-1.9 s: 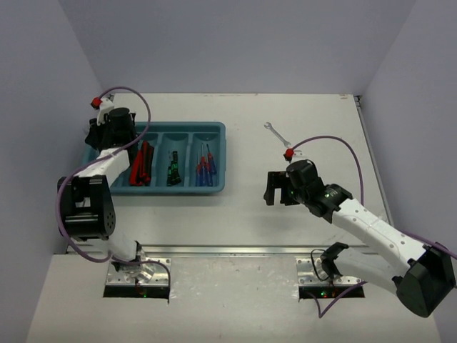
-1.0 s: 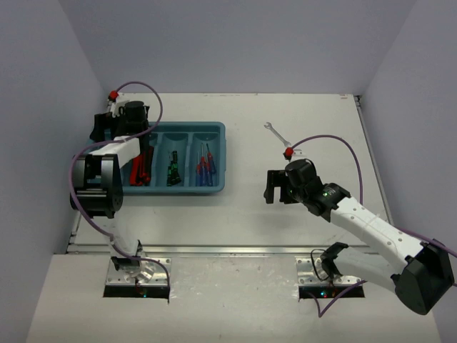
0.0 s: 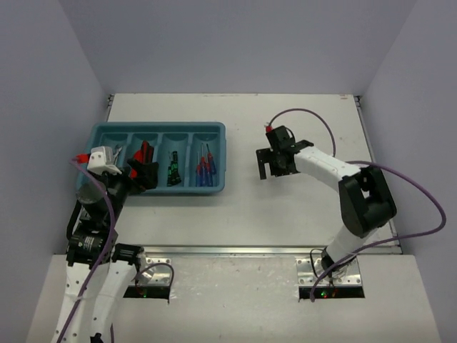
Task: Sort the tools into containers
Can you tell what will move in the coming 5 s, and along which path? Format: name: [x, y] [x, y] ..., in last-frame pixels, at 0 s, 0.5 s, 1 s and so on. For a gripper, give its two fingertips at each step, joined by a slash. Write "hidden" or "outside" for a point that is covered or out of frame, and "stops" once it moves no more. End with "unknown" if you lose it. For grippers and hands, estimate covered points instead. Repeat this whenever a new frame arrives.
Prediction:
silver open-end wrench: [278, 135] [277, 135] [274, 136] [281, 162] [284, 182] [283, 183] [283, 183] [283, 183] [283, 183] [281, 184] [275, 187]
robot's left gripper: [130, 165]/[156, 163] [148, 167]/[172, 171] [150, 167]/[174, 171] [150, 167]/[174, 171] [153, 168]/[177, 171] [151, 168]/[175, 170] [151, 168]/[175, 170] [151, 168]/[175, 170] [149, 168]/[173, 170] [147, 167]/[171, 169] [152, 169]/[176, 170]
robot's right gripper: [264, 176]/[287, 173] [271, 142]/[288, 137] [274, 137]/[276, 136] [280, 158]/[280, 158] [285, 181]/[285, 181] [279, 181]/[287, 180] [280, 176]/[283, 176] [279, 177]/[284, 177] [279, 182]/[285, 182] [282, 182]/[282, 182] [278, 189]/[278, 189]

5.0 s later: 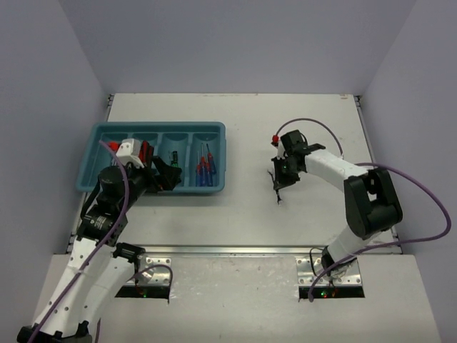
silver open-end wrench: [275, 187] [249, 185] [231, 186] [228, 176] hidden [116, 139] hidden hidden [115, 165] stops
robot's left gripper: [158, 169]/[181, 170] [207, 178]/[222, 178] [221, 176]/[228, 174] [231, 166]/[231, 166] [159, 113]/[159, 113] [108, 133]/[108, 133] [98, 138]/[102, 139] [84, 128]/[109, 126] [81, 138]/[112, 127] [106, 164]/[135, 159] [112, 169]/[143, 170]
robot's right gripper: [275, 188]/[275, 188] [239, 187]/[239, 187] [230, 188]/[230, 188] [228, 187]/[238, 183] [278, 178]/[303, 178] [280, 179]/[304, 179] [276, 180]/[300, 179] [275, 181]/[299, 180] [275, 174]/[301, 172] [300, 167]/[330, 163] [325, 178]/[357, 175]

